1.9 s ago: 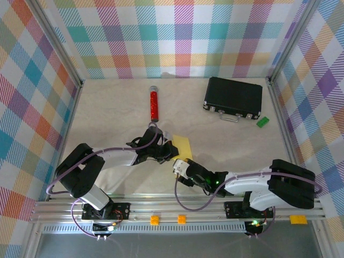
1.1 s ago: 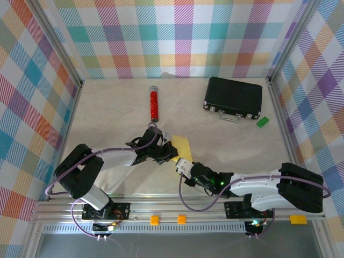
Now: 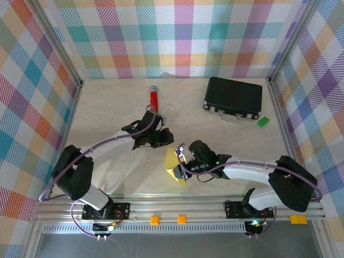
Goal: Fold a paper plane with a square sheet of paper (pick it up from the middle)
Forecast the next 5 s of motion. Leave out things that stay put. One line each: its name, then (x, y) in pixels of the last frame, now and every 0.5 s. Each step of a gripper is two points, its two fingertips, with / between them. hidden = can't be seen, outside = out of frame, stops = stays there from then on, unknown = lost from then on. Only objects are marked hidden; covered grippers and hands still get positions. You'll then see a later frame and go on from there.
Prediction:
robot's left gripper: (171, 140)/(172, 140) (176, 151)/(177, 151) (178, 155)/(178, 155) stops
robot's right gripper: (172, 173)/(172, 173) (175, 177)/(175, 177) (176, 173)/(177, 173) (180, 170)/(180, 170) (182, 172)/(182, 171) stops

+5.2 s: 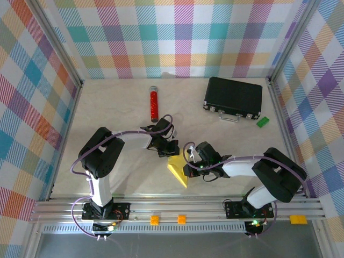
yellow paper sheet: (178, 166) (178, 166) (177, 159) stops
robot's left gripper: (178, 155)/(178, 155) (176, 154)/(177, 154) (175, 140)/(176, 140) (174, 157)/(174, 157) (178, 136)/(178, 136) (177, 148)/(177, 148) stops
robot's right gripper: (183, 172)/(183, 172) (183, 171)/(183, 171) (181, 165)/(182, 165) stops

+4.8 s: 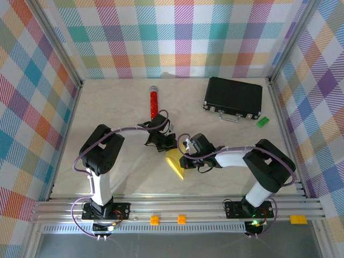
robot's left gripper: (177, 148)/(177, 148) (177, 148)/(177, 148) (173, 144)/(173, 144) (174, 158)/(174, 158) (173, 164)/(173, 164) (175, 157)/(175, 157) (174, 164)/(174, 164) stops
robot's right gripper: (180, 164)/(180, 164) (180, 164)/(180, 164) (179, 164)/(179, 164) (179, 164)/(179, 164) (179, 164)/(179, 164) (179, 164)/(180, 164) (179, 164)/(180, 164) (182, 160)/(187, 160) (177, 170)/(177, 170) (182, 178)/(182, 178) (177, 170)/(177, 170)

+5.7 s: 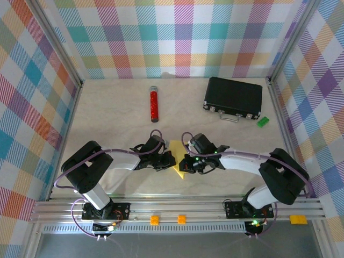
robot's left gripper: (175, 164)/(175, 164) (176, 164)/(176, 164) (176, 164)/(176, 164) (176, 164)/(176, 164) (177, 164)/(177, 164) (176, 164)/(176, 164) (178, 169)/(178, 169) (172, 161)/(172, 161) (165, 157)/(165, 157) (174, 157)/(174, 157) (173, 159)/(173, 159)
robot's right gripper: (179, 171)/(179, 171) (178, 176)/(179, 176) (184, 178)/(184, 178) (180, 173)/(180, 174) (179, 169)/(179, 169) (181, 173)/(181, 173) stops

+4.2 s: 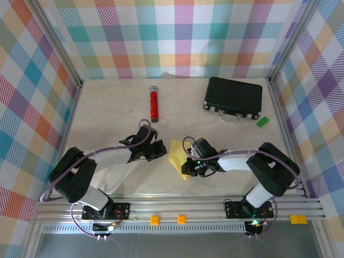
robot's left gripper: (165, 152)/(165, 152) (175, 161)/(175, 161) (168, 156)/(168, 156) (159, 154)/(159, 154) (165, 158)/(169, 156) (166, 158)/(170, 155) (168, 157)/(173, 154) (175, 154)/(178, 151) (173, 153)/(173, 153) (169, 149)/(169, 149) (172, 150)/(174, 149)
robot's right gripper: (181, 174)/(182, 174) (182, 174)/(182, 174) (183, 174)/(183, 174) (186, 174)/(188, 174) (185, 165)/(191, 166) (187, 164)/(188, 165) (189, 165)/(190, 165) (190, 165)/(191, 165) (189, 161)/(195, 162) (194, 155)/(202, 155) (182, 170)/(188, 164)

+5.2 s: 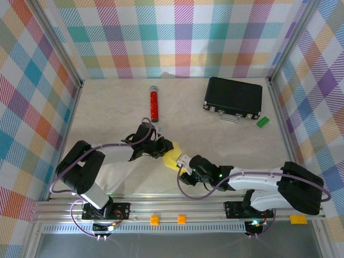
robot's left gripper: (173, 150)/(174, 148) (172, 150)/(174, 149) (172, 151)/(174, 149) (172, 151)/(174, 150) (172, 151)/(173, 150) (172, 151)/(173, 150) (172, 150)/(173, 150) (172, 151)/(173, 151) (162, 145)/(168, 142) (160, 145)/(165, 143) (166, 149)/(167, 149)
robot's right gripper: (180, 174)/(184, 167) (181, 169)/(184, 164) (181, 168)/(183, 166) (181, 168)/(183, 166) (181, 169)/(184, 166) (182, 168)/(185, 164) (183, 168)/(185, 165) (183, 168)/(183, 167) (180, 169)/(180, 169) (177, 169)/(178, 169) (176, 169)/(176, 169)

